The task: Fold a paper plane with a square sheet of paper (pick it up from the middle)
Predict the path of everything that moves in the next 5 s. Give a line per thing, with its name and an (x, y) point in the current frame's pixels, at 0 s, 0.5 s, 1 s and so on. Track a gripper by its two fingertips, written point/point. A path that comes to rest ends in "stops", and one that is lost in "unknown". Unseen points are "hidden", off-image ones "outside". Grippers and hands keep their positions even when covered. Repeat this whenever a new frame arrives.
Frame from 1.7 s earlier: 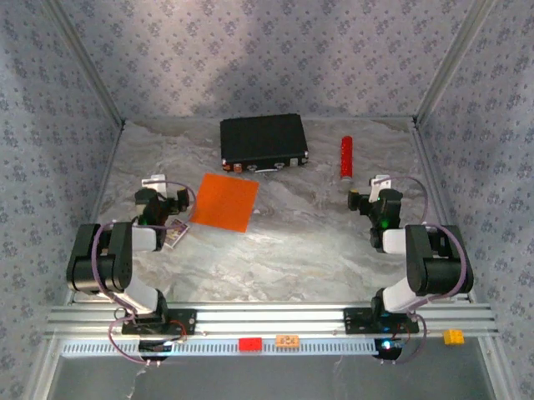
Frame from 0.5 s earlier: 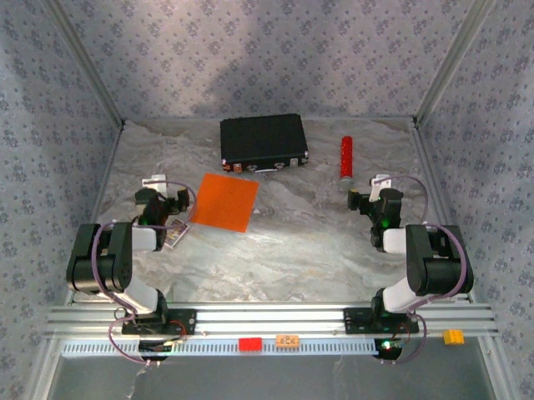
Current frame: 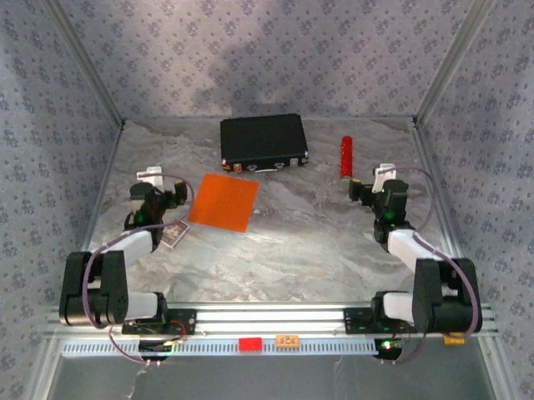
orange square paper sheet: (224, 202) (225, 203) (225, 203) (228, 204) (256, 220) (265, 227) stops
robot's left gripper: (149, 184)/(178, 182) (156, 186)/(181, 175) (210, 187)/(232, 182) (220, 197)/(241, 191) (249, 215)/(271, 207) (254, 214)/(281, 211) (252, 222)/(278, 225) (252, 227)/(279, 228) stops
robot's right gripper: (356, 180)/(386, 180) (353, 174)/(376, 185) (324, 186)/(344, 196) (315, 192)/(335, 203) (319, 193)/(338, 207) (321, 198)/(340, 213) (320, 200)/(340, 215) (321, 202)/(341, 217) stops

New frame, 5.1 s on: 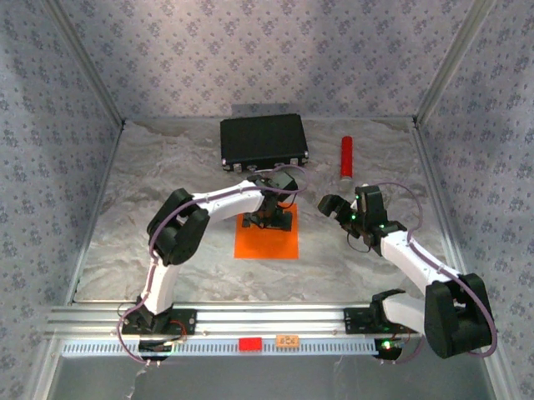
orange square paper sheet: (266, 230) (266, 230) (266, 230) (266, 230) (266, 230) (267, 230) (274, 228) (295, 212) (296, 220) (290, 220) (287, 222)
robot's left gripper: (254, 226)/(282, 228) (252, 226)/(280, 229) (252, 227)/(279, 229) (252, 227)/(279, 229) (252, 227)/(279, 229) (258, 226)/(278, 228) (265, 226)/(275, 227) (288, 210)/(296, 207) (289, 218)/(296, 214) (283, 219)/(289, 214) (278, 223)/(289, 218)
robot's right gripper: (322, 205)/(342, 220) (320, 205)/(339, 220) (318, 205)/(338, 219) (318, 205)/(338, 220) (319, 204)/(338, 219) (319, 204)/(339, 219) (323, 204)/(344, 220) (341, 195)/(361, 214) (329, 197)/(348, 213) (320, 202)/(339, 217) (316, 202)/(335, 217)

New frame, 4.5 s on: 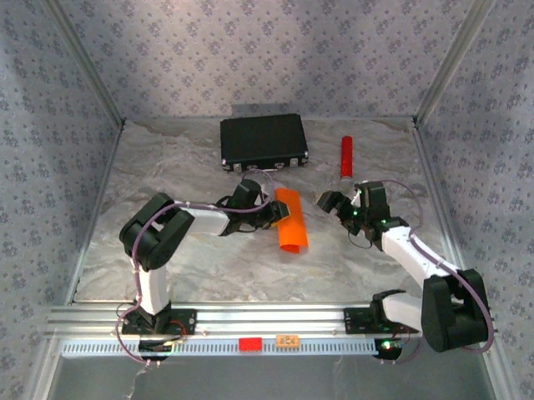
robot's left gripper: (283, 219)/(289, 214) (278, 223)/(289, 218) (270, 224)/(282, 221) (265, 224)/(276, 221) stops
robot's right gripper: (320, 202)/(339, 217) (316, 202)/(335, 217) (313, 203)/(332, 217) (312, 202)/(331, 216) (312, 202)/(330, 216) (311, 202)/(330, 216) (311, 202)/(330, 216) (311, 202)/(330, 216) (311, 202)/(330, 217) (309, 209)/(316, 215) (293, 217)/(294, 217)

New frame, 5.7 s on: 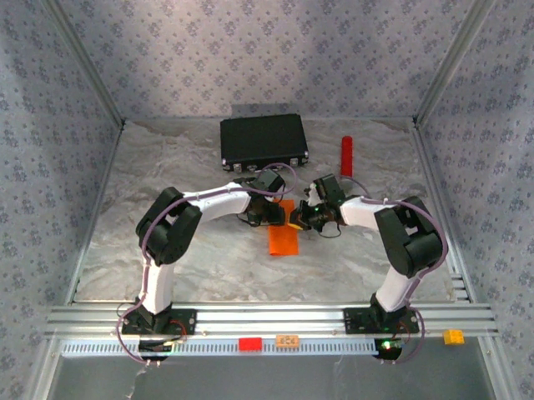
robot's left gripper: (264, 224)/(278, 223) (264, 224)/(278, 224) (263, 220)/(280, 219) (289, 211)/(289, 211) (286, 221)/(286, 221) (280, 227)/(280, 227) (283, 216)/(283, 216) (281, 218)/(281, 218) (282, 210)/(282, 210) (280, 211)/(280, 211) (275, 204)/(275, 204)

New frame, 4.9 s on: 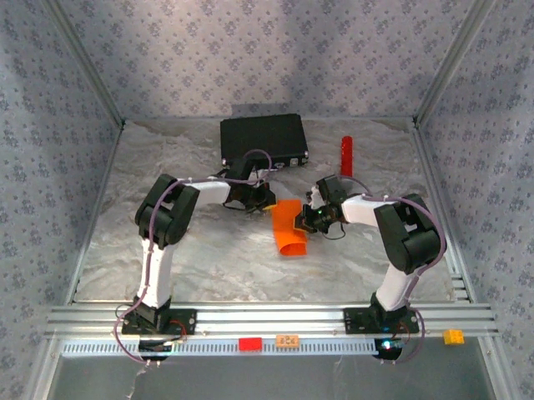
robot's left gripper: (275, 205)/(275, 205) (273, 201)/(273, 201) (272, 199)/(272, 199) (270, 197)/(270, 197) (285, 220)/(285, 220) (281, 232)/(281, 232) (281, 230)/(281, 230) (282, 241)/(282, 241) (280, 242)/(280, 242) (283, 249)/(283, 249) (282, 252)/(282, 252)

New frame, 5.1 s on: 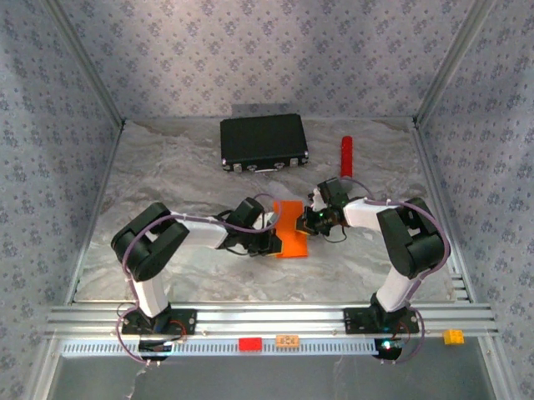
robot's left gripper: (282, 251)/(282, 251) (284, 250)/(284, 250) (280, 263)/(280, 263) (283, 230)/(284, 229) (281, 240)/(281, 240) (282, 224)/(282, 224) (281, 225)/(281, 225) (282, 202)/(283, 201) (281, 207)/(281, 206) stops
robot's right gripper: (297, 229)/(297, 229) (297, 229)/(297, 229) (297, 229)/(297, 230) (297, 229)/(297, 230) (297, 229)/(297, 230) (297, 229)/(297, 230) (297, 229)/(297, 230) (297, 229)/(297, 229) (296, 226)/(299, 228) (304, 237)/(310, 241) (302, 251)/(309, 256)

